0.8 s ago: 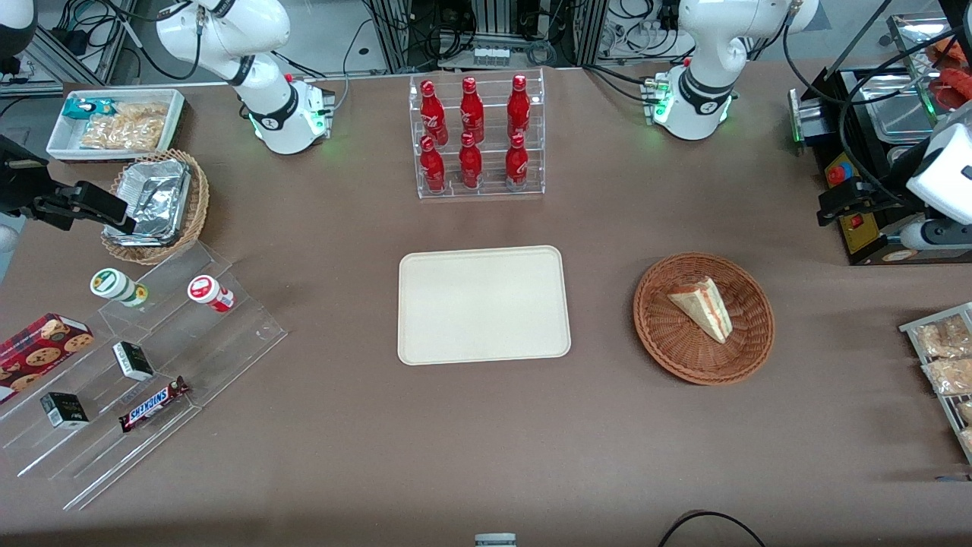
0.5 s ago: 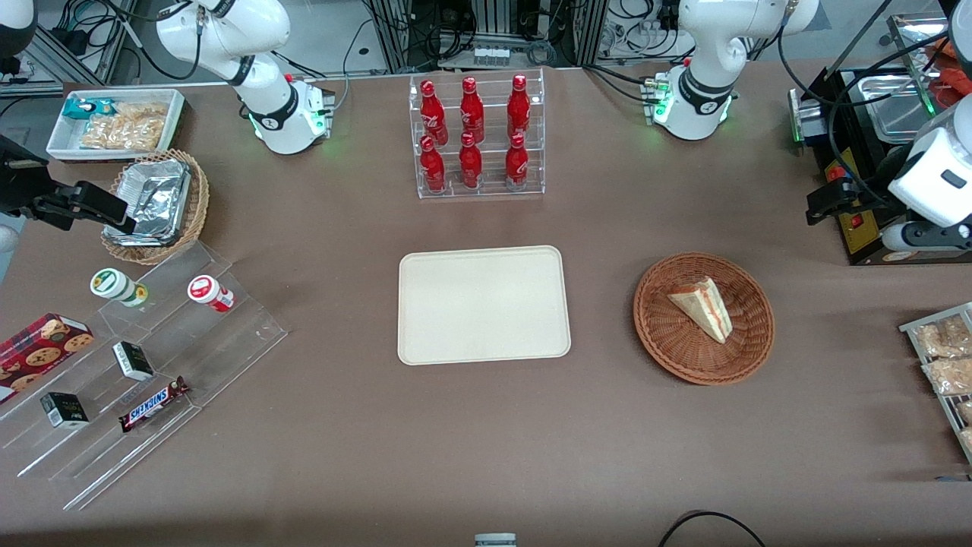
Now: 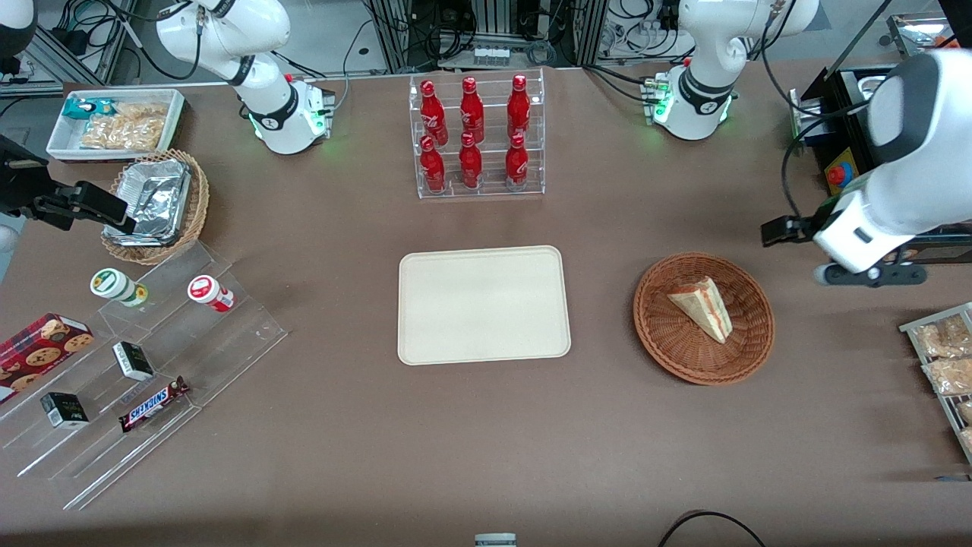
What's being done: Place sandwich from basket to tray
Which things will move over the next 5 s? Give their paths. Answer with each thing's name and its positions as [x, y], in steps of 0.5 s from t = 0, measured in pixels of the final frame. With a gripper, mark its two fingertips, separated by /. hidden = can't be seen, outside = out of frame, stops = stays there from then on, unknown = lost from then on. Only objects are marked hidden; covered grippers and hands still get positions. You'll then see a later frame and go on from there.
triangular sandwich: [703, 307] [703, 307] [703, 307] [703, 307] [703, 307] [703, 307] [703, 307] [714, 307] [659, 309] [594, 310] [544, 310]
gripper: [768, 241]/[822, 241] [728, 267]/[777, 267] [713, 279]/[756, 272] [703, 292]/[737, 270] [700, 305]/[720, 273] [695, 309]/[714, 276] [691, 310]/[708, 281] [706, 302]/[713, 291] [690, 295]/[695, 290] [608, 295]/[615, 293] [525, 292]/[531, 291]

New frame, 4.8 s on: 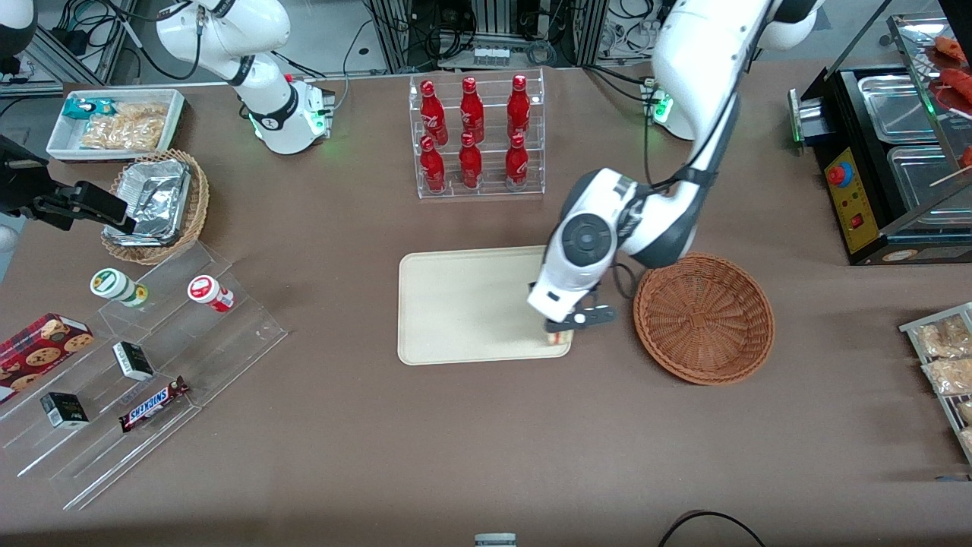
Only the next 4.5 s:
triangular sandwich: [557, 311] [526, 308] [494, 304] [480, 302] stops
gripper: [556, 295]/[562, 294] [495, 288]/[501, 287] [475, 283]/[482, 282] [473, 288]/[486, 284] [453, 289]/[494, 278] [508, 285]/[552, 266] [607, 299]/[654, 280] [665, 283]/[714, 266] [738, 234]/[793, 224] [775, 200]/[836, 193]

